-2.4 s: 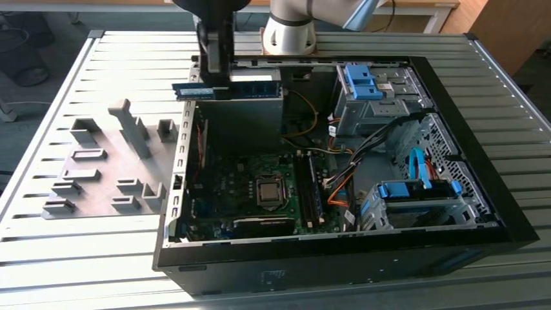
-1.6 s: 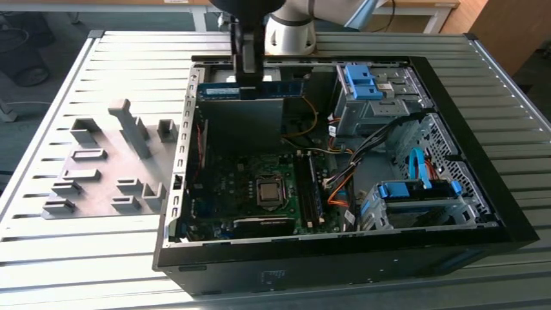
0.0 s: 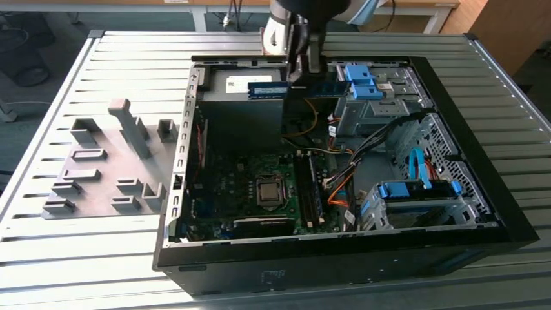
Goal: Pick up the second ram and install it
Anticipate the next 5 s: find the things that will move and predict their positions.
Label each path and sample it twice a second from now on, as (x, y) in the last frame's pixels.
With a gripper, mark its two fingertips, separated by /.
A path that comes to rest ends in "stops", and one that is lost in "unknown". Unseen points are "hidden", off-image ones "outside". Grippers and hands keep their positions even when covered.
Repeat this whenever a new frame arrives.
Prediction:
blue RAM stick: (299, 90) (307, 89) (315, 89) (323, 89) (330, 89) stops
gripper: (291, 99)/(292, 101) (304, 98)/(304, 101) (316, 98)/(316, 100) (321, 98)/(321, 100) stops

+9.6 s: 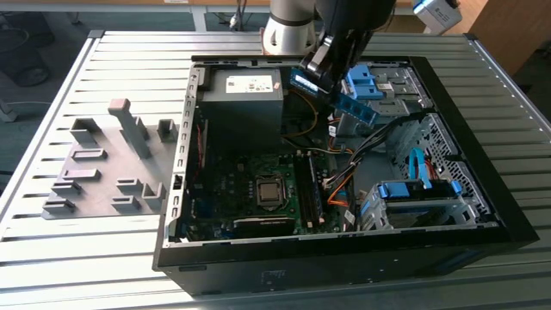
blue RAM stick: (333, 96) (333, 97) (333, 99) (333, 100) (333, 101) (333, 102) (333, 103) (333, 104) (332, 105) stops

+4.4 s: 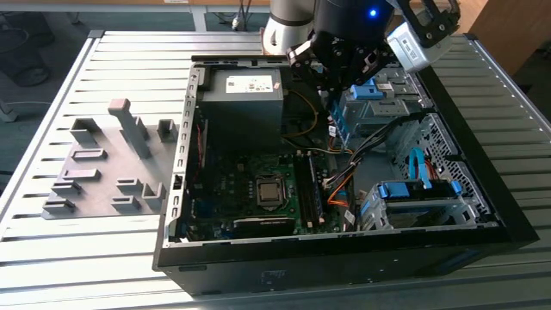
blue RAM stick: (332, 106) (332, 108) (331, 110) (331, 112) (331, 115) (330, 119) (330, 121) (329, 123) stops
gripper: (330, 109)/(327, 109) (329, 109)/(326, 110) (329, 112)/(326, 112) (329, 114)/(326, 114) (329, 117)/(326, 117) (329, 120)/(326, 120) (329, 122)/(326, 122) (328, 125)/(326, 125) stops

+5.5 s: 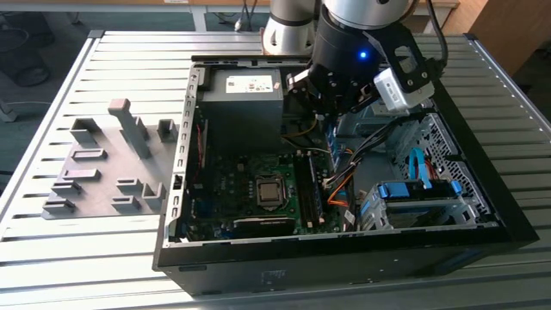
blue RAM stick: (327, 131) (326, 136) (324, 141) (322, 145) (321, 148) (320, 152) (319, 152) (319, 153) (319, 154) (318, 157) (316, 160)
gripper: (327, 130)/(324, 130) (325, 134)/(323, 134) (322, 137)/(319, 137) (319, 139)/(316, 139) (317, 142)/(315, 142) (316, 145)/(314, 145) (316, 146)/(314, 146) (316, 146)/(314, 146) (316, 146)/(314, 146) (315, 148)/(313, 148) (315, 152)/(312, 152)

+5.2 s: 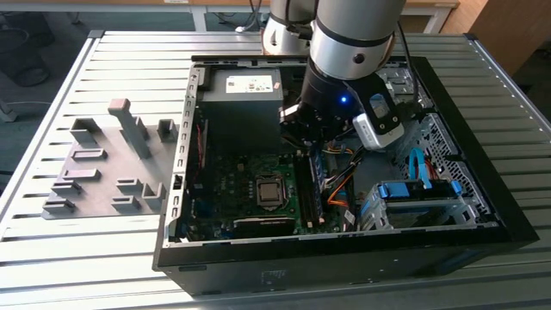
blue RAM stick: (316, 161) (315, 164) (315, 165) (315, 166) (314, 166) (314, 166) (314, 166) (314, 168) (313, 170) (312, 175) (312, 180)
gripper: (314, 153)/(312, 154) (313, 157)/(310, 157) (313, 157)/(310, 157) (312, 158)/(310, 158) (312, 158)/(309, 158) (312, 158)/(309, 158) (312, 158)/(309, 158) (312, 158)/(309, 158) (310, 161)/(308, 161) (309, 165)/(307, 165) (309, 169)/(306, 169)

